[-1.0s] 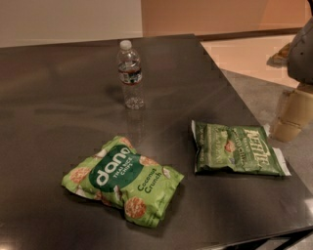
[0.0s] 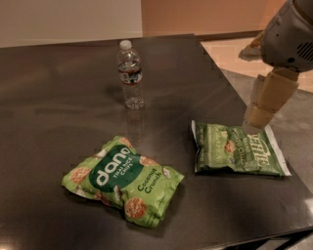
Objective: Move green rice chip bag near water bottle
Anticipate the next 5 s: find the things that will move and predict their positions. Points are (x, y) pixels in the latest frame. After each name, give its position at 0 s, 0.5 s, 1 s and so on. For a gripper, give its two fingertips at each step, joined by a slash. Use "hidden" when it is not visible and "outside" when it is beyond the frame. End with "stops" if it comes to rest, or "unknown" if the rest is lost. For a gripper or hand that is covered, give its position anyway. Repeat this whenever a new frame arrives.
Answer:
green Dang rice chip bag: (124, 181) (124, 181) (124, 181) (124, 181) (124, 181) (124, 181) (124, 181) (126, 177) (130, 166) (139, 146) (144, 128)
robot gripper with beige fingers: (250, 131)/(240, 56) (211, 136)/(203, 63) (175, 155)/(170, 82) (160, 178)/(159, 102) (145, 201)/(148, 122) (135, 216)/(140, 139) (133, 218)/(139, 148) (136, 207)/(140, 161) (142, 188)/(144, 172) (150, 161)/(151, 150) (155, 140)/(156, 129)

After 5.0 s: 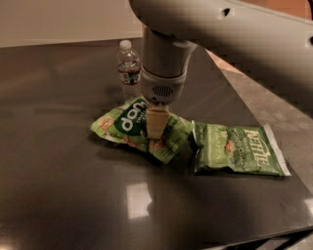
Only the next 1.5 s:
clear plastic water bottle: (131, 77) (129, 74) (128, 73) (124, 71)
robot gripper with beige fingers: (155, 140)/(156, 129) (155, 134)/(156, 124) (154, 132)/(155, 122) (152, 138)/(157, 112)

